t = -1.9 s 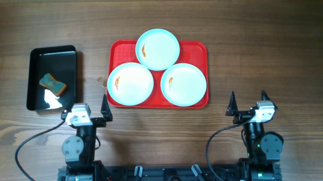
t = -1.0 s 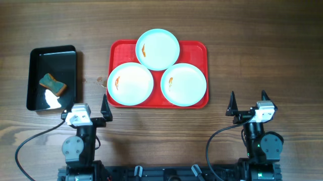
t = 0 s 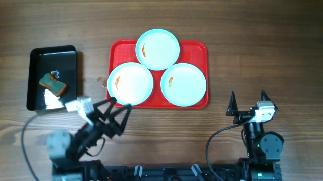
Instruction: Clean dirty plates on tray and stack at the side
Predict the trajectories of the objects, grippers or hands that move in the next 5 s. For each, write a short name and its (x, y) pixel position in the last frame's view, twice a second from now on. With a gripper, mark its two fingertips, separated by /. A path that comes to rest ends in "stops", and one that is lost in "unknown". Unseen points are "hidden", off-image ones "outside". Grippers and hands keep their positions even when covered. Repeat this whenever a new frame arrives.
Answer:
robot's left gripper: (115, 97)/(129, 105) (71, 68)/(94, 57) (31, 83)/(52, 64) (38, 88)/(55, 71) (51, 89)/(71, 75) (43, 92)/(61, 77) (46, 89)/(64, 73) (51, 91)/(65, 79) (58, 86)/(58, 86) (48, 87)/(62, 75) (52, 82)/(57, 78)

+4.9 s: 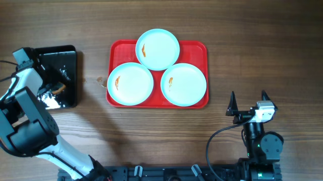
green and orange sponge: (53, 84) (53, 86) (53, 87) (54, 87) (54, 88) (54, 89) (53, 88) (51, 85) (51, 73) (58, 65) (54, 62)
robot's left gripper: (54, 80)/(54, 80) (49, 90)/(63, 79) (47, 91)/(64, 78) (53, 80)/(53, 79) (48, 94)/(66, 80) (55, 93)/(63, 87) (52, 88)/(60, 81) (54, 83)/(54, 83) (45, 72)/(45, 72) (60, 67)/(60, 67) (51, 59)/(51, 59)

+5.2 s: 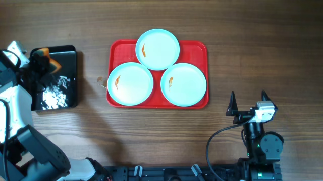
green and orange sponge: (48, 61) (56, 63) (53, 64) (50, 64) (47, 65) (44, 66) (44, 65) (46, 66) (48, 68) (52, 67) (46, 61)
robot's left gripper: (49, 59)/(49, 59) (58, 64)/(58, 64) (57, 60)/(57, 60) (47, 66)/(47, 66) (47, 65)/(47, 65) (46, 64)/(46, 64) (45, 63)/(45, 63) (47, 64)/(47, 64) (49, 66)/(49, 66) (54, 65)/(54, 65) (38, 47)/(38, 47)
robot's right gripper: (233, 92)/(261, 91) (233, 92)/(261, 91) (233, 92)/(261, 91) (233, 92)/(261, 91) (233, 92)/(261, 91) (233, 92)/(261, 91) (233, 92)/(261, 91) (224, 94)/(245, 91) (223, 106)/(220, 98) (219, 81)/(235, 82) (188, 76)/(211, 75)

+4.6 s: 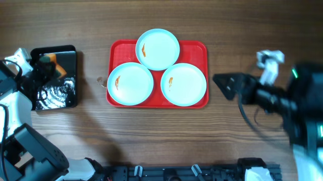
green and orange sponge: (53, 66) (44, 59) (35, 52) (29, 47) (26, 45) (33, 47) (35, 54) (47, 69) (39, 52) (50, 59) (52, 62)
robot's left gripper: (54, 63)/(54, 63) (46, 55)/(46, 55) (27, 45)/(27, 45) (52, 71)/(52, 71) (28, 45)/(28, 45) (34, 46)/(34, 46) (38, 57)/(39, 57) (34, 53)/(34, 53) (60, 71)/(61, 71) (45, 51)/(45, 51) (52, 53)/(52, 53)
robot's right gripper: (212, 76)/(231, 79) (187, 73)/(209, 72) (186, 75)/(208, 79) (187, 81)/(210, 86) (186, 83)/(208, 87) (186, 83)/(208, 87) (186, 84)/(209, 88) (161, 87)/(181, 83) (145, 91)/(167, 88) (142, 86)/(162, 84) (137, 74)/(158, 71)

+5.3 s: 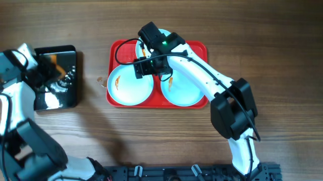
green and orange sponge: (54, 68) (57, 63) (58, 63) (58, 63) (58, 64) (57, 63) (57, 57) (57, 52) (55, 65) (51, 67) (77, 68)
robot's left gripper: (55, 66)/(55, 66) (58, 61)/(58, 61) (59, 61)/(59, 61) (58, 61)/(58, 61) (58, 62)/(58, 62) (58, 62)/(59, 62) (59, 62)/(59, 62) (60, 56)/(60, 56) (50, 55)/(50, 55) (51, 64)/(51, 64) (80, 68)/(80, 67)
robot's right gripper: (136, 75)/(157, 72) (138, 73)/(155, 71) (140, 77)/(156, 75) (144, 77)/(154, 76) (147, 79)/(153, 79) (145, 82)/(153, 81) (149, 84)/(153, 84) (152, 84)/(152, 84) stops

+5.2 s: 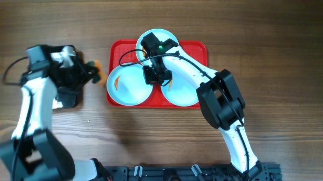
green and orange sponge: (95, 73) (125, 81) (127, 84) (125, 87) (112, 88) (113, 85) (113, 86) (109, 90) hidden hidden (112, 78)
red tray: (157, 74) (156, 75) (156, 75) (155, 76) (152, 77) (149, 78) stops
light blue plate: (130, 84) (129, 86) (129, 86) (129, 86) (125, 87) (124, 89) (124, 89) (124, 89) (126, 88) (131, 84) (138, 76)
light blue plate: (157, 49) (155, 50) (155, 50) (155, 51) (151, 52) (149, 52) (150, 52) (150, 52) (151, 51) stops
light blue plate: (184, 84) (183, 85) (183, 85) (182, 86) (178, 87) stops
robot's left gripper: (99, 70)/(99, 70) (127, 79)/(127, 79) (130, 82)/(130, 82) (125, 85)/(125, 85) (105, 87)/(105, 87) (107, 78)/(107, 78) (123, 87)/(123, 87) (107, 89)/(107, 89) (86, 72)/(86, 72) (97, 69)/(97, 69) (113, 73)/(113, 73)
robot's right gripper: (151, 84)/(151, 84) (150, 86)/(150, 86) (150, 85)/(150, 85) (150, 85)/(150, 85) (146, 88)/(146, 88) (147, 87)/(147, 87) (147, 87)/(147, 87) (147, 87)/(147, 87) (148, 87)/(148, 87) (155, 80)/(155, 80) (160, 72)/(160, 72)

